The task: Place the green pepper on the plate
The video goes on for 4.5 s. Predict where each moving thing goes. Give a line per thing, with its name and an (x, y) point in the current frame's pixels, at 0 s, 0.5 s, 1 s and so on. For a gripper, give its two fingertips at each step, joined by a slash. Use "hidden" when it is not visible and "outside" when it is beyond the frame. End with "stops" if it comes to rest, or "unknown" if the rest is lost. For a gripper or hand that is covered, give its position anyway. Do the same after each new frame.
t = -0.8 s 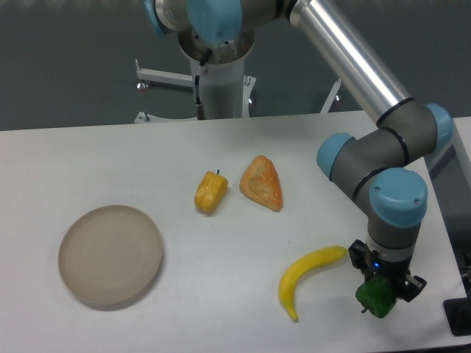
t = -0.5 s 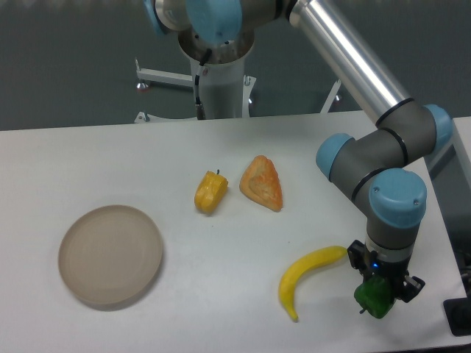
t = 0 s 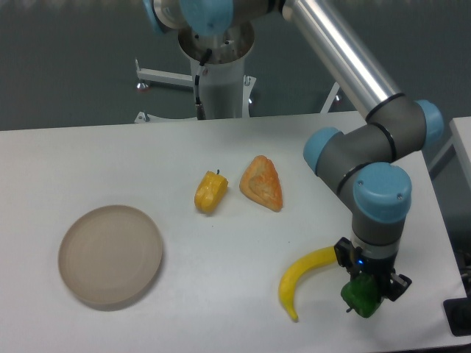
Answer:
green pepper: (363, 293) (316, 279) (237, 262) (161, 245) (120, 238) (112, 241) (114, 246) stops
gripper: (376, 296)/(364, 288) (331, 279)/(319, 271) (243, 256)/(230, 250) (165, 245)/(153, 239) (121, 235)/(108, 231) (119, 243)/(107, 239) (121, 248)/(110, 244) (122, 249)/(110, 245) (131, 251)/(99, 239) (140, 241)/(102, 226)

